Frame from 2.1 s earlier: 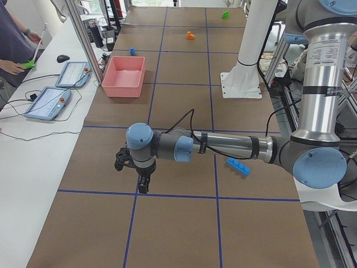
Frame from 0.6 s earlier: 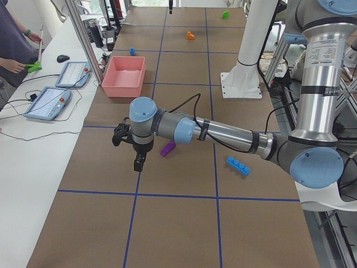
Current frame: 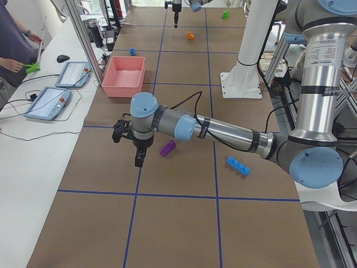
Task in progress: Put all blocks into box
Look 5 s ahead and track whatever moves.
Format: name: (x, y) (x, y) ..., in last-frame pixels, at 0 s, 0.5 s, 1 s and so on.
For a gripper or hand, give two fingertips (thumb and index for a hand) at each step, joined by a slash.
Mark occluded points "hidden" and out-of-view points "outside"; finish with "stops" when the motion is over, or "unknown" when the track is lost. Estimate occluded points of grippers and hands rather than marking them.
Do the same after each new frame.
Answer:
orange block: (190, 36) (190, 36) (190, 36) (190, 36) (189, 35) (182, 28) (173, 19) (166, 16) (160, 17) (154, 19) (146, 23)
green-handled reacher tool: (37, 52) (37, 54) (37, 56) (36, 57) (38, 58) (38, 58) (39, 58) (39, 58) (30, 49) (12, 33) hidden
hand on the left: (23, 64)/(22, 69) (24, 63)/(22, 67) (25, 61)/(23, 65) (25, 59)/(23, 64) (27, 58)/(25, 63) (24, 57)/(22, 61) (21, 55)/(19, 59) outside outside outside outside
hand on the right: (42, 40)/(43, 45) (46, 39)/(47, 44) (50, 39)/(50, 44) (54, 39)/(54, 43) (55, 39)/(55, 43) (46, 39)/(47, 43) (36, 39)/(38, 42) (32, 51)/(37, 55) (28, 51)/(33, 56) (20, 35)/(23, 41) (13, 28)/(15, 34)
robot's left gripper: (140, 165)/(145, 147) (141, 164)/(145, 145) (141, 164)/(146, 146) (141, 164)/(146, 146) (141, 162)/(145, 144) (149, 153)/(148, 136) (156, 151)/(151, 137) (163, 151)/(156, 139) (170, 151)/(162, 140) (173, 152)/(165, 142) (172, 152)/(167, 146)
robot's right gripper: (176, 28)/(176, 24) (184, 34)/(184, 30) (189, 37)/(189, 33) (191, 38)/(190, 34) (188, 34)/(188, 32) (183, 24)/(184, 23) (173, 17)/(174, 16) (164, 15)/(165, 14) (157, 16)/(159, 15) (151, 19)/(153, 18) (145, 23)/(146, 21)

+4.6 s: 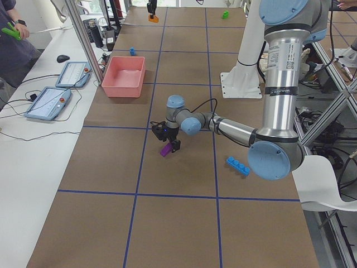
orange block: (153, 19) (145, 24) (137, 29) (132, 40) (130, 56) (129, 73) stops
purple block: (168, 148) (168, 145) (169, 143) (162, 132) (148, 111) (134, 91) (129, 84) (124, 76) (120, 68) (122, 73) (126, 79)
green-handled reacher tool: (10, 31) hidden hidden hidden hidden (1, 20) stops
hand on the right: (19, 33)/(21, 39) (12, 28)/(14, 33) (5, 22)/(8, 27) (2, 19)/(5, 24) (3, 17)/(5, 23) (3, 16)/(6, 21) (4, 16)/(7, 22) stops
robot's left gripper: (173, 152)/(165, 142) (172, 151)/(168, 146) (173, 144)/(170, 139) (168, 136)/(165, 132) (153, 118)/(150, 114) (140, 94)/(137, 89) (132, 67)/(129, 62) (128, 62)/(125, 58) (123, 69)/(121, 65) (126, 74)/(123, 70) (128, 76)/(123, 67)
robot's right gripper: (150, 20)/(152, 18) (144, 23)/(146, 21) (132, 31)/(134, 29) (122, 46)/(124, 44) (127, 62)/(127, 59) (125, 62)/(127, 56) (123, 42)/(125, 36) (128, 31)/(128, 25) (131, 37)/(131, 31) (134, 49)/(134, 42) (134, 52)/(133, 45)

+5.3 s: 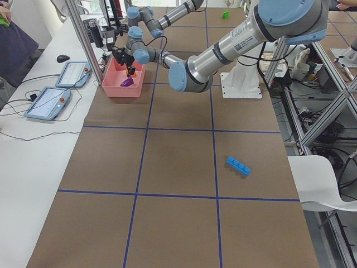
small blue block: hidden hidden hidden (127, 45) (126, 48) (125, 53) (124, 58) (124, 69) (124, 80) stops
hand on the right: (5, 16)/(9, 23) (5, 16)/(9, 23) (5, 16)/(9, 22) (4, 17)/(8, 23) (3, 18)/(7, 25) (3, 19)/(6, 26) (2, 20)/(5, 28) stops
robot's left gripper: (128, 76)/(122, 66) (129, 72)/(124, 62) (132, 69)/(128, 60) (138, 89)/(137, 78) (147, 111)/(147, 99) (159, 133)/(163, 121) (171, 150)/(176, 137) (189, 165)/(193, 150) (207, 168)/(209, 152) (219, 163)/(220, 148) (225, 162)/(225, 147)
robot's right gripper: (133, 52)/(133, 45) (135, 54)/(135, 48) (135, 53)/(135, 50) (131, 50)/(131, 47) (126, 41)/(127, 39) (126, 45)/(127, 43) (126, 59)/(127, 57) (125, 60)/(127, 55) (129, 54)/(133, 47) (141, 45)/(144, 38) (153, 33)/(154, 27)

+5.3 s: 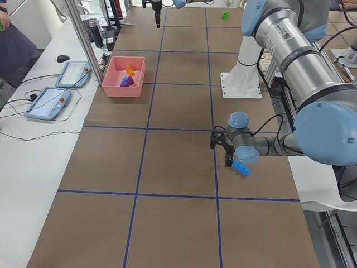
long blue block: (238, 166) (238, 166) (238, 166) (238, 166) (238, 166) (235, 161) (227, 142) (219, 123) (205, 108) (185, 97) (167, 84)
green-handled reacher tool: (0, 26) hidden hidden hidden hidden (1, 9) (1, 9) (1, 9) hidden hidden hidden
hand on the left: (3, 20)/(3, 27) outside outside outside outside (8, 7)/(12, 6) (7, 7)/(11, 6) (6, 8)/(11, 7) stops
hand on the right: (1, 22)/(3, 30) (1, 21)/(3, 28) (1, 14)/(3, 21) (2, 9)/(5, 15) (3, 7)/(7, 11) stops
robot's left gripper: (226, 165)/(227, 150) (228, 167)/(230, 153) (230, 169)/(233, 155) (233, 170)/(235, 156) (234, 169)/(236, 159) (235, 165)/(236, 160) (236, 150)/(237, 145) (226, 126)/(226, 121) (205, 110)/(205, 105) (184, 97)/(184, 92) (167, 86)/(166, 81)
robot's right gripper: (158, 28)/(159, 22) (166, 20)/(165, 14) (172, 16)/(170, 10) (179, 13)/(177, 7) (183, 10)/(180, 4) (185, 8)/(182, 3) (188, 6)/(186, 1) (191, 7)/(188, 2) (193, 8)/(190, 3) (202, 11)/(198, 7) (213, 11)/(209, 7)

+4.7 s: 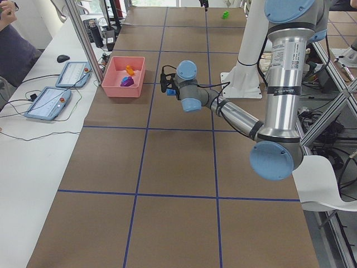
long blue block: (177, 92) (159, 78) (142, 65) (128, 56) (130, 64) (131, 73) (132, 75) stops
robot's left gripper: (176, 94)/(176, 89) (161, 80)/(160, 75) (142, 59)/(140, 54) (124, 58)/(122, 54) (123, 65)/(122, 61) (127, 66)/(125, 62) (129, 68)/(125, 56) (129, 66)/(125, 54) (130, 66)/(126, 53) (132, 65)/(128, 53) (134, 64)/(130, 51)
robot's right gripper: (207, 11)/(203, 7) (217, 11)/(212, 7) (223, 12)/(218, 9) (223, 12)/(218, 9) (223, 12)/(218, 9) (224, 12)/(219, 9) (226, 13)/(221, 10) (228, 13)/(223, 11) (227, 15)/(223, 13) (224, 16)/(222, 15) (223, 16)/(221, 15)

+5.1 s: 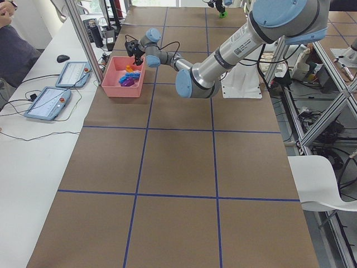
green block: (223, 14) (216, 8) (205, 4) (186, 4) (167, 4) (151, 10) (140, 29) (129, 49) (130, 64) (137, 71) (137, 71)
green-handled reacher tool: hidden hidden (12, 22) (15, 21) (18, 20) (21, 19) (21, 19) (21, 18) (21, 20) (23, 24) (23, 28)
hand on the left: (3, 13)/(8, 12) (8, 21)/(12, 22) (12, 28)/(15, 31) (15, 32)/(18, 35) (18, 36)/(20, 40) (19, 39)/(22, 43) (18, 37)/(22, 41) (18, 35)/(21, 39) (19, 36)/(22, 40) (22, 43)/(25, 47) (24, 52)/(27, 56)
hand on the right: (3, 9)/(6, 14) (8, 18)/(13, 24) (13, 24)/(17, 30) (15, 21)/(19, 27) (17, 18)/(21, 24) (19, 15)/(23, 20) (22, 11)/(26, 16) (24, 7)/(28, 11) (27, 6)/(31, 10) (28, 5)/(32, 9) (26, 3)/(30, 6)
robot's left gripper: (134, 64)/(130, 52) (136, 64)/(132, 52) (137, 66)/(133, 54) (138, 70)/(133, 58) (129, 79)/(124, 67) (115, 95)/(112, 82) (109, 122)/(111, 111) (113, 146)/(117, 134) (116, 156)/(122, 144) (117, 166)/(125, 153) (119, 181)/(130, 166)
robot's right gripper: (223, 15)/(221, 15) (220, 14)/(218, 13) (207, 1)/outside outside outside (148, 13)/(148, 11) (133, 36)/(134, 34) (123, 53)/(123, 51) (121, 60)/(122, 55) (128, 43)/(129, 36) (145, 21)/(144, 15)

